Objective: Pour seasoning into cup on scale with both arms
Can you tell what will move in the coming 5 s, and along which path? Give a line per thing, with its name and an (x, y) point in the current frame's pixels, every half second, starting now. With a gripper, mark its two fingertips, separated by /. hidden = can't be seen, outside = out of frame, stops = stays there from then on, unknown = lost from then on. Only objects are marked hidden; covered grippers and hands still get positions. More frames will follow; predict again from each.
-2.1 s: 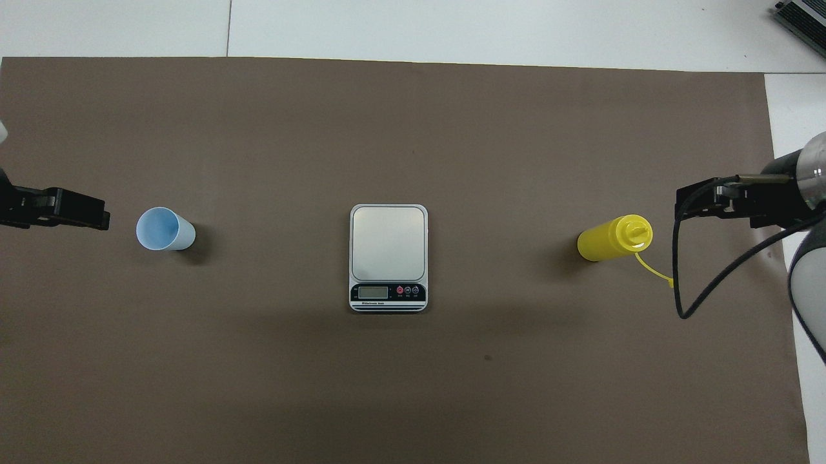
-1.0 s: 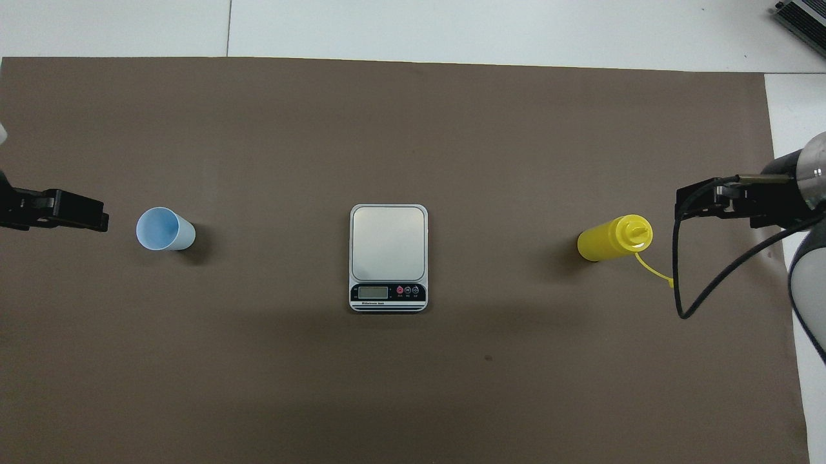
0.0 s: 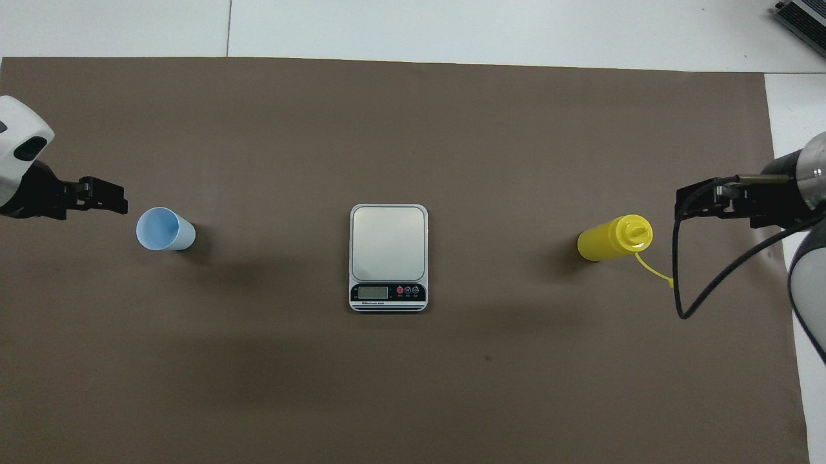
light blue cup: (165, 231) (165, 231) (165, 231) (165, 231) (165, 231) (153, 205) (194, 176) (306, 198) (359, 219) (377, 232) (386, 241)
robot's left gripper: (120, 204)/(63, 211) (129, 211)/(78, 221) (149, 219)/(101, 230) (160, 220)/(114, 233) (159, 227)/(145, 231) (134, 211)/(132, 211) (177, 180)/(175, 181) (287, 202)/(285, 202) (339, 222)/(337, 223) (361, 237)/(359, 237) (368, 244)/(367, 244)

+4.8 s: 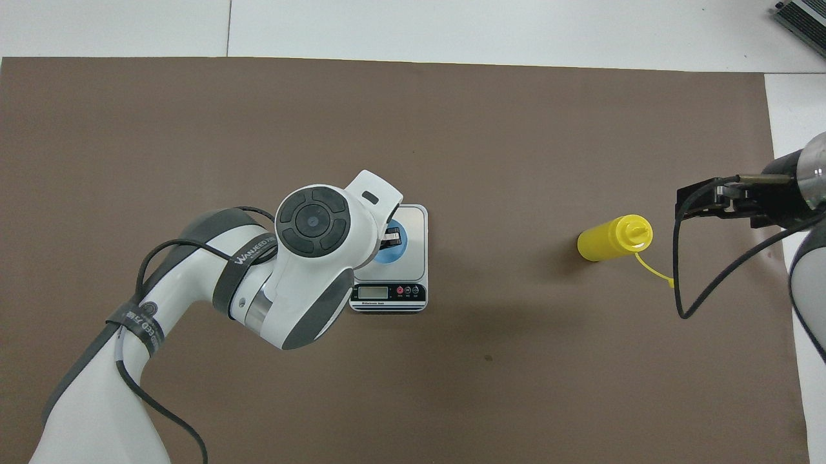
robot's left gripper: (365, 244)/(364, 244) (368, 244)/(367, 245) (370, 240)/(368, 241) (368, 243)/(367, 243) (378, 232)/(348, 238) (330, 192)/(279, 205) (255, 195)/(197, 201) (166, 208)/(100, 207) (100, 214)/(25, 210) (89, 210)/(12, 206) (85, 213)/(12, 212)
robot's right gripper: (754, 218)/(682, 211) (754, 218)/(682, 211) (754, 218)/(682, 211) (753, 218)/(682, 211) (753, 218)/(682, 211) (753, 218)/(682, 211) (740, 216)/(672, 215) (739, 220)/(682, 232) (733, 216)/(686, 238) (704, 223)/(674, 254) (671, 221)/(650, 256)

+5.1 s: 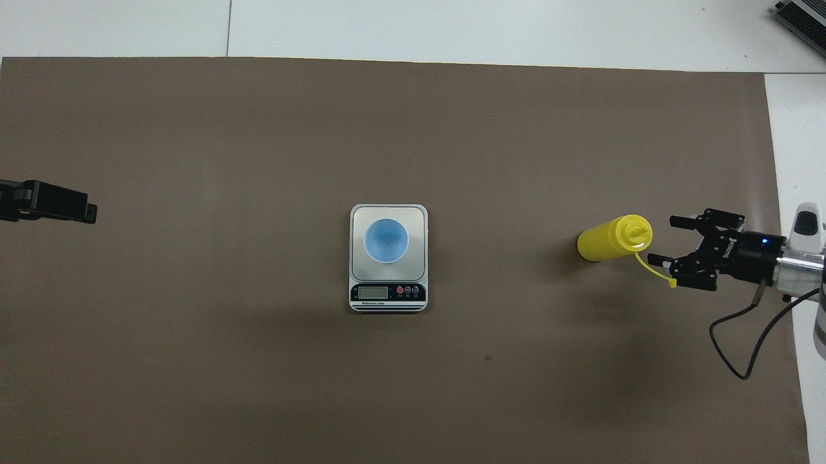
yellow squeeze bottle: (614, 238) (610, 234) (609, 233) (600, 233) (604, 220) (628, 188) (628, 176) (611, 175) (583, 180) (544, 179) (493, 178)
robot's left gripper: (84, 213)/(11, 212) (87, 221)/(14, 217) (84, 230)/(11, 224) stops
robot's right gripper: (663, 219)/(643, 255) (629, 212)/(611, 250) (611, 211)/(594, 247) (590, 214)/(576, 244) (589, 207)/(579, 227) (613, 178)/(604, 199) (608, 165)/(601, 189) (607, 172)/(597, 198) (575, 168)/(565, 196) (512, 163)/(508, 189) (481, 163)/(484, 188)

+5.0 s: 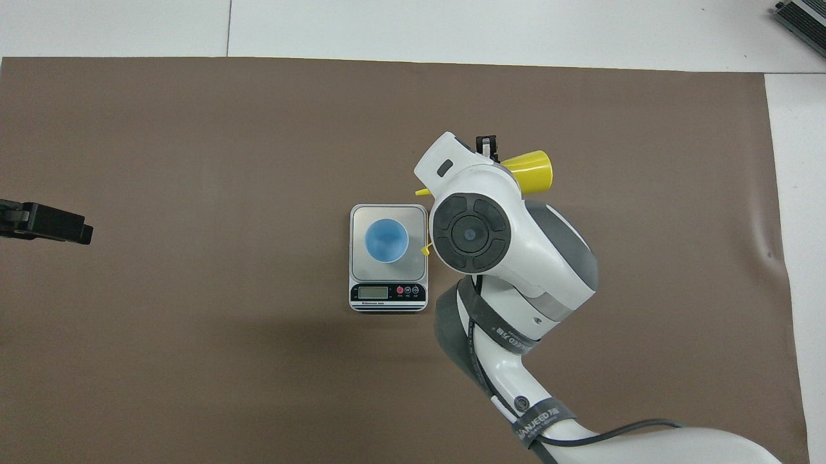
yellow squeeze bottle: (496, 178) (470, 177) (462, 179) (461, 178) (460, 178) (458, 177) (463, 173) (471, 173) (498, 177) (523, 179) (584, 174)
robot's right gripper: (485, 162)/(487, 188) (462, 160)/(472, 183) (457, 161)/(470, 183) (455, 161)/(469, 182) (453, 161)/(467, 181) (451, 160)/(466, 180) (452, 158)/(464, 179) (475, 152)/(481, 177) (501, 166)/(497, 193) (541, 171)/(534, 196) (571, 164)/(558, 185)

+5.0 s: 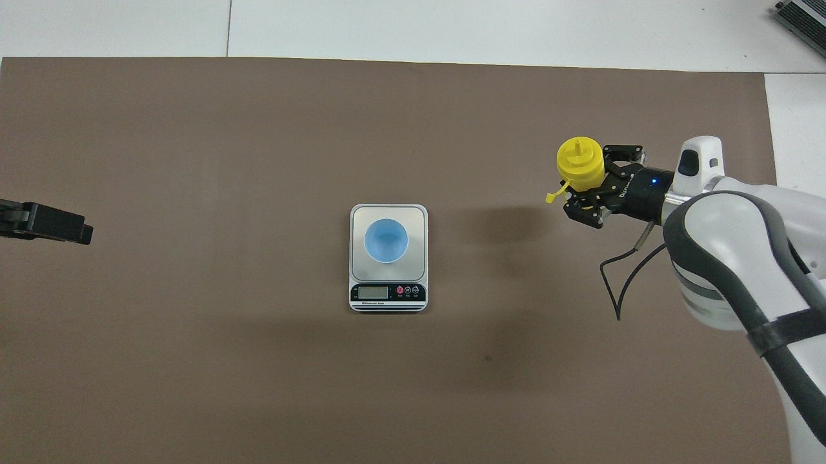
yellow squeeze bottle: (589, 174) (599, 171) (620, 173) (627, 190) (620, 201) (618, 209) stops
robot's right gripper: (572, 164)/(558, 184) (605, 158)/(588, 172) (618, 171)/(599, 183) (618, 181)/(599, 194) (610, 189)/(595, 202) (621, 186)/(594, 210) (625, 199)/(596, 228) (655, 216)/(630, 254) (707, 185)/(685, 231) (738, 170)/(717, 218) (713, 189)/(667, 219)

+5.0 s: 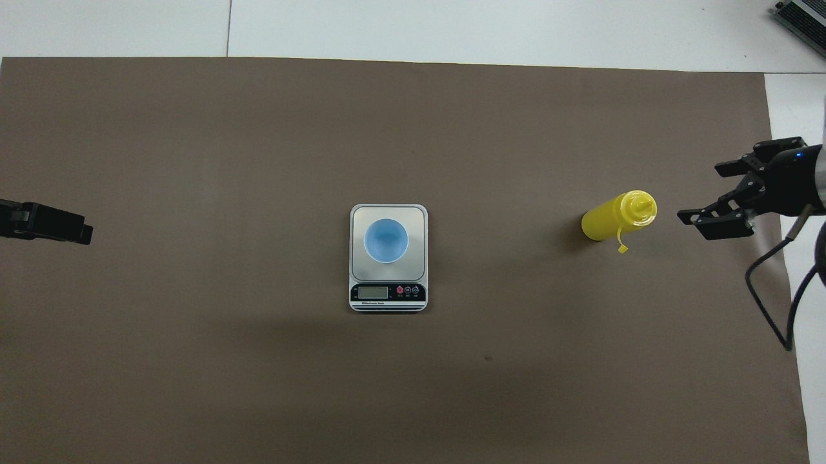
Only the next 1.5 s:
robot's right gripper: (714, 185)/(670, 219) (698, 211)/(630, 216) (733, 225)/(659, 222) (748, 227)/(676, 218)

